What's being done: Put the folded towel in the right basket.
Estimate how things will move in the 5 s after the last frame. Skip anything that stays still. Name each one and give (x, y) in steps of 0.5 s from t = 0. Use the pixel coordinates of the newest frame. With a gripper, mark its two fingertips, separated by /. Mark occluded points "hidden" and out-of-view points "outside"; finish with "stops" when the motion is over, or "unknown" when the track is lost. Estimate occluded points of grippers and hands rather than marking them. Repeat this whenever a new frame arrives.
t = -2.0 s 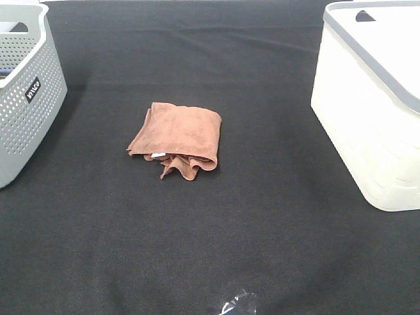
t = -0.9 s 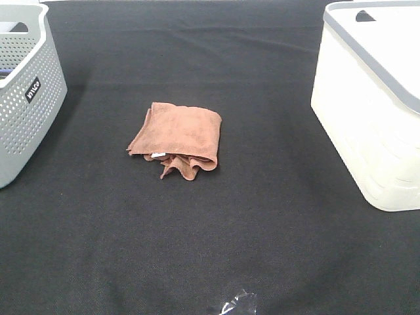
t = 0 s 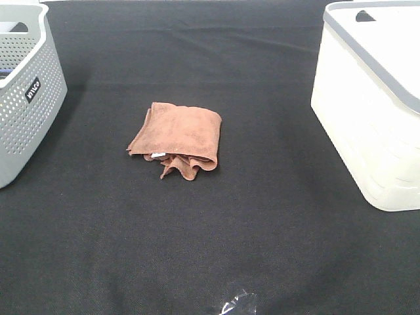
black robot gripper: outside outside outside outside outside outside (304, 12)/(377, 33) (217, 68)/(274, 87) (212, 104)/(255, 125) (213, 118)/(250, 141) (201, 118)/(237, 142)

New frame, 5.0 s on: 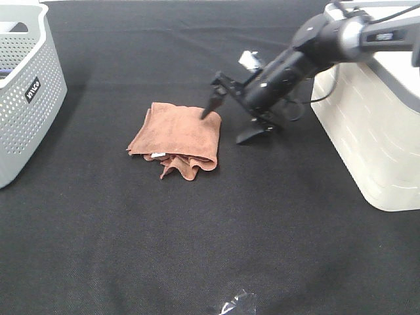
folded brown towel: (179, 136) (168, 141) (154, 146) (206, 122) (302, 79) (397, 37) (409, 47) hidden hidden hidden hidden
black robot gripper: (201, 118)/(237, 142) (178, 128)/(201, 143) (162, 139)/(173, 143) outside outside outside outside (414, 22)/(419, 20) outside outside outside

